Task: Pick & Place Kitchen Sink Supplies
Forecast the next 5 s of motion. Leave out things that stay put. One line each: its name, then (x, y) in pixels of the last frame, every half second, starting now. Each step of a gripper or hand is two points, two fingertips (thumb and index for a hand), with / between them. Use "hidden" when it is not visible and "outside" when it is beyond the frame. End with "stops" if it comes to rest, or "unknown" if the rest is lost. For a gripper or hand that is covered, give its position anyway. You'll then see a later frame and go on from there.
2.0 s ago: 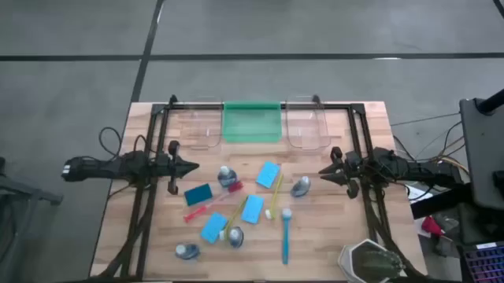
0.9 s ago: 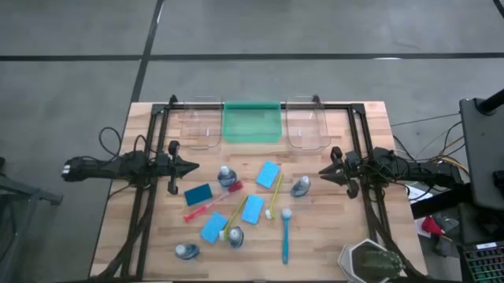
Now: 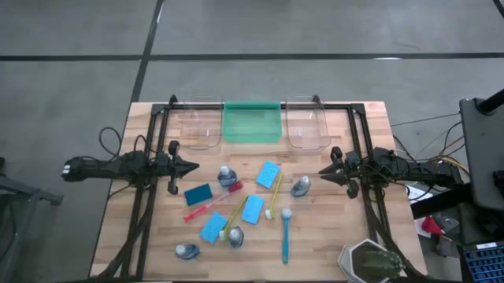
robot's right gripper: (320, 177)/(319, 174) (323, 174)/(321, 170) (323, 151)/(322, 151) (335, 132)/(332, 132) (315, 131)/(313, 128) (300, 150)/(308, 146) (298, 169)/(311, 165) (297, 179)/(311, 173) (299, 184)/(312, 178) (301, 186)/(313, 180) (302, 186)/(310, 182)

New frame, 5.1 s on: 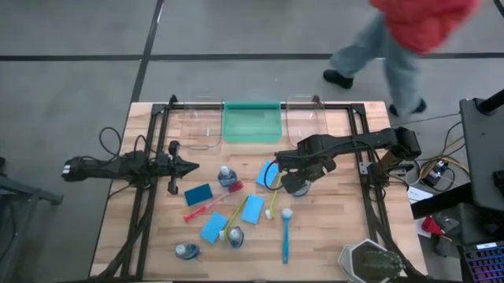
blue dish soap bottle: (301, 186) (300, 186) (289, 173) (279, 145) (292, 108) (312, 92) (316, 97) (317, 104) (316, 108) (315, 111) (313, 114)
robot's right gripper: (302, 186)/(309, 182) (302, 185)/(308, 181) (293, 171)/(299, 169) (289, 137)/(294, 136) (303, 101)/(309, 101) (318, 87)/(324, 88) (318, 93)/(324, 93) (317, 99)/(324, 99) (316, 105)/(323, 105) (313, 109)/(319, 109) (312, 111)/(319, 110)

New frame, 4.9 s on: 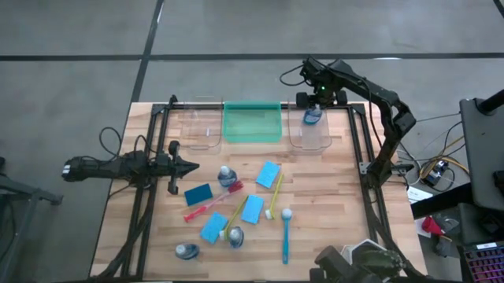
blue dish brush: (286, 234) (286, 234) (286, 234) (286, 234) (286, 234) (286, 234) (286, 234) (286, 234) (286, 234) (286, 234) (295, 229)
robot's right gripper: (313, 111)/(319, 110) (311, 111)/(320, 110) (308, 111)/(319, 110) (291, 109)/(301, 107) (276, 127)/(285, 124) (273, 165)/(284, 161) (282, 204)/(293, 201) (283, 228)/(294, 227) (281, 232)/(292, 230) (284, 235)/(290, 233) (284, 229)/(284, 229)

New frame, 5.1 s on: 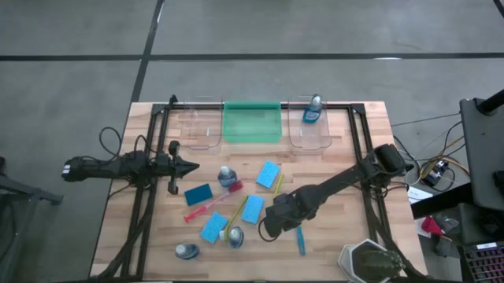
blue dish brush: (298, 227) (298, 227) (298, 227) (295, 227) (291, 227) (277, 217) (258, 179) (252, 129) (251, 101) (252, 103) hidden
robot's right gripper: (284, 229)/(284, 229) (294, 227)/(296, 226) (294, 223)/(303, 220) (296, 223)/(302, 220) (294, 223)/(296, 223) (271, 215)/(273, 213) (254, 177)/(255, 176) (247, 125)/(248, 123) (250, 86)/(251, 83) (245, 101)/(246, 98) (246, 110)/(246, 108)

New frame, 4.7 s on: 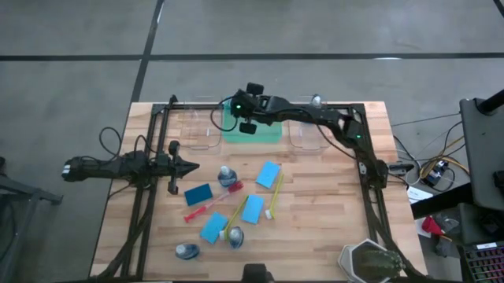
human hand: outside (263, 277)/(268, 271) (266, 277)/(270, 265) (268, 276)/(271, 260) (268, 274)/(269, 259) (269, 274)/(271, 259) outside outside outside outside outside
robot's right gripper: (245, 107)/(245, 105) (247, 111)/(247, 109) (248, 113)/(248, 111) (253, 118)/(253, 116) (250, 115)/(250, 111) (250, 109)/(251, 103) (252, 125)/(253, 120) (261, 167)/(259, 164) (259, 182)/(261, 179) (271, 204)/(276, 197) (274, 210)/(279, 204)

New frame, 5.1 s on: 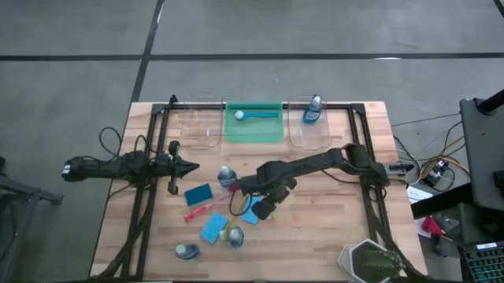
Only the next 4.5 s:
yellow dish brush: (274, 198) (274, 198) (274, 198) (273, 197) (271, 197) (266, 189) (258, 156) (249, 111) (244, 93) (252, 102)
robot's right gripper: (273, 211)/(279, 205) (267, 204)/(273, 203) (268, 203)/(275, 203) (271, 202)/(276, 203) (269, 203)/(270, 203) (266, 198)/(267, 198) (254, 164)/(255, 164) (249, 114)/(249, 114) (241, 98)/(241, 98) (256, 116)/(256, 116)

